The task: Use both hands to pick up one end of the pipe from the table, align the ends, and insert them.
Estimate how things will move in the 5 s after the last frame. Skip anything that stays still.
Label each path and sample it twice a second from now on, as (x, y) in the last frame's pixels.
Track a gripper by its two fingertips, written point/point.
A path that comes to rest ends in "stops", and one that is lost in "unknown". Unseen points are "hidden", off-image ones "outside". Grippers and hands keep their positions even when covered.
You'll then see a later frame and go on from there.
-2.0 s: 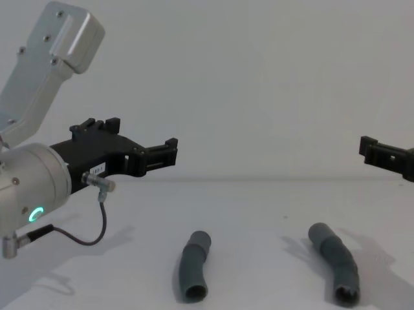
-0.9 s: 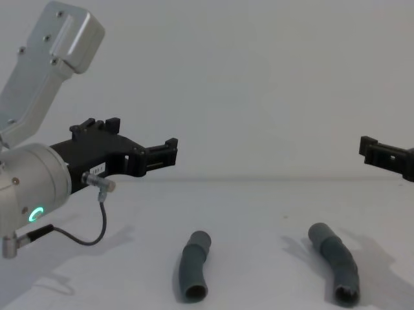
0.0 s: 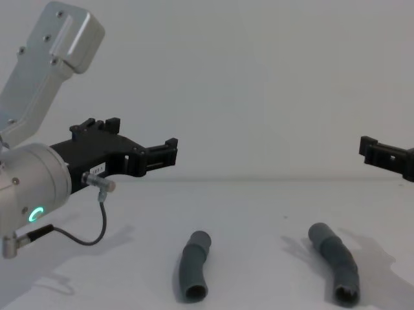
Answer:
robot's left gripper: (119, 123)/(173, 144) (119, 123)/(173, 144) (119, 123)/(173, 144) (121, 121)/(175, 141) (133, 121)/(188, 134) (142, 146)/(201, 156) (152, 172)/(215, 187) (144, 191)/(209, 207) (130, 221)/(196, 235) (133, 228)/(197, 243) (157, 201)/(219, 221)

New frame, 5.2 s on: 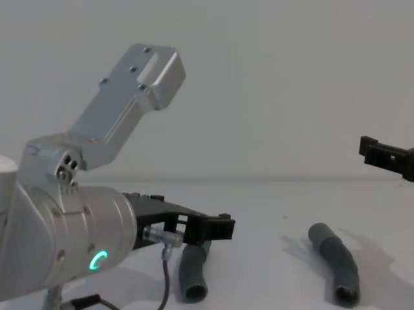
gray hose with white connector: (195, 263) (195, 263) (195, 263) (195, 263) (195, 263) (194, 263) (193, 263) (193, 263) (193, 263) (200, 251) (214, 218)
robot's left gripper: (162, 201)/(224, 222) (163, 210)/(226, 227) (167, 220)/(229, 234) (164, 232)/(226, 246) (162, 243)/(223, 258) (163, 248)/(220, 263) (176, 253)/(206, 261) (181, 255)/(199, 260) (180, 255)/(199, 260) (185, 251)/(203, 256) (218, 203)/(236, 209)

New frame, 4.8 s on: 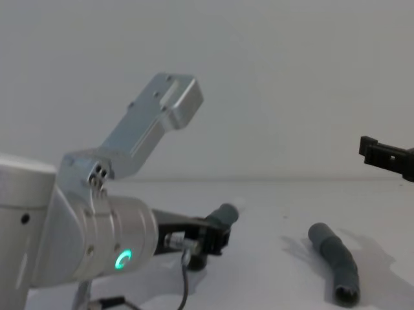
gray hose with white connector: (210, 231) (220, 198) (231, 166) (241, 133) (226, 125) (216, 117) (228, 111) (225, 121) (223, 127) stops
robot's left gripper: (201, 227)/(219, 233) (236, 175)/(253, 182) (254, 143)/(268, 155) (240, 126)/(248, 143) (204, 114)/(207, 134) (217, 104)/(219, 126) (226, 99)/(230, 121) (223, 109)/(227, 131) (221, 116)/(224, 138) stops
robot's right gripper: (362, 142)/outside (360, 143)/outside (344, 152)/(399, 147) (343, 174)/(398, 170) (329, 183)/(387, 177) (312, 191)/(370, 183) (304, 208)/(361, 198) (302, 225)/(358, 208) (309, 246)/(365, 227) (301, 256)/(356, 239) (299, 258)/(344, 244)

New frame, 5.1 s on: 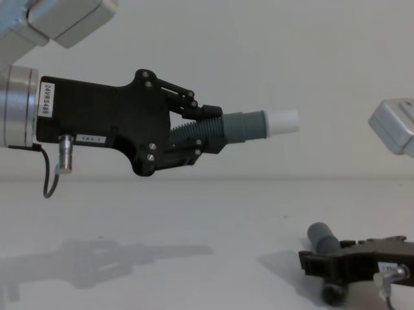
gray hose with open socket: (330, 262) (328, 262) (331, 258) (342, 238) (364, 217) (386, 196) (395, 171) (403, 145) (411, 119) (390, 106) (375, 101)
robot's right gripper: (301, 258)/(341, 245) (314, 254)/(328, 249) (314, 252)/(326, 247) (317, 231)/(327, 224) (337, 214)/(343, 203) (379, 198)/(381, 184) outside outside outside/(413, 108) (382, 109)/(379, 91) (367, 106)/(364, 89)

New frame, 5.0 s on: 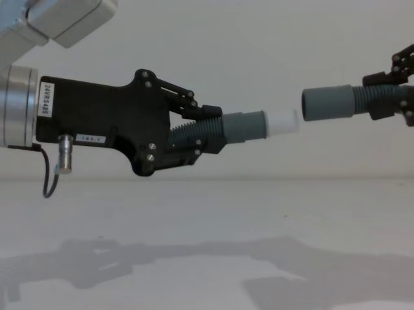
gray hose with open socket: (375, 101) (369, 105) (366, 114) (363, 117) (363, 118) (362, 118) (362, 118) (362, 118) (364, 120) (374, 124) (387, 116)
robot's right gripper: (367, 106)/(364, 89) (358, 111)/(355, 94) (353, 120)/(351, 103) (351, 123)/(348, 106) (350, 124)/(347, 107) (350, 124)/(347, 107) (350, 124)/(347, 107) (350, 124)/(347, 107) (350, 124)/(347, 108) (367, 131)/(363, 114) (379, 120)/(375, 103)

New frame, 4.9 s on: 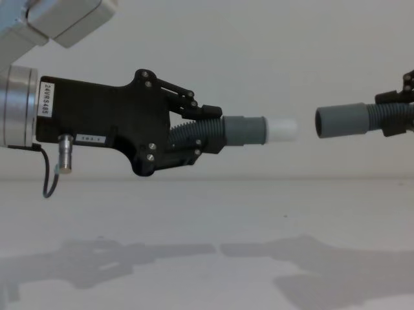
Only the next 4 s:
gray hose with open socket: (387, 117) (385, 114) (381, 116) (376, 124) (372, 126) (368, 128) (367, 126) (367, 121) (366, 119)
robot's right gripper: (379, 123)/(375, 106) (376, 117)/(373, 100) (373, 119)/(371, 102) (362, 135)/(359, 118) (356, 135)/(353, 119) (353, 134)/(350, 118) (353, 131)/(350, 115) (354, 127)/(351, 110) (352, 124)/(349, 107)

